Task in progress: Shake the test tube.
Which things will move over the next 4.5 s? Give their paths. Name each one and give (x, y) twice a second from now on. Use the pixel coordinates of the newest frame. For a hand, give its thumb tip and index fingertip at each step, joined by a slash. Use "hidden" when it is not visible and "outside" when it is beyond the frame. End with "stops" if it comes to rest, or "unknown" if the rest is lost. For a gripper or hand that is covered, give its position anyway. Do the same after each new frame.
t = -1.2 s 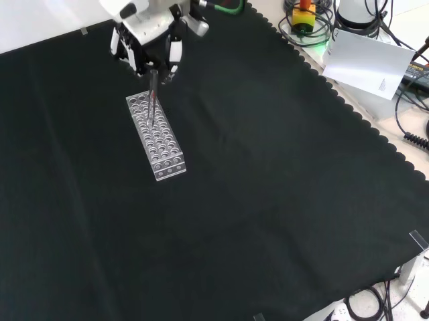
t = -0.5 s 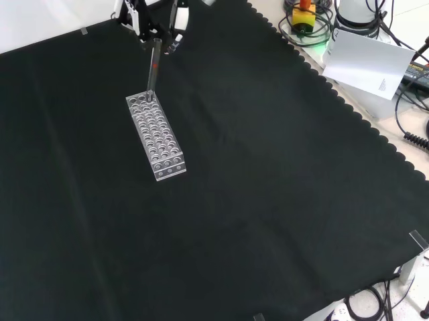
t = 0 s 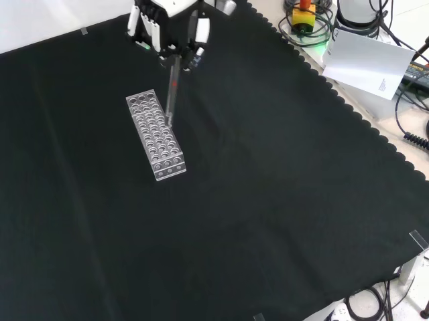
clear glass test tube: (172, 91) (177, 90) (158, 57) (150, 25) (157, 52) (164, 76) (170, 86) (154, 66) (142, 40) (141, 33)
black and white robot hand: (186, 70)/(170, 59) (190, 68)/(176, 58) (171, 43)/(158, 31) (162, 14)/(149, 4) (170, 37)/(156, 27) (177, 58)/(163, 47) (183, 66)/(168, 55) (166, 50)/(153, 38) (153, 26)/(140, 15) (151, 19)/(138, 9)

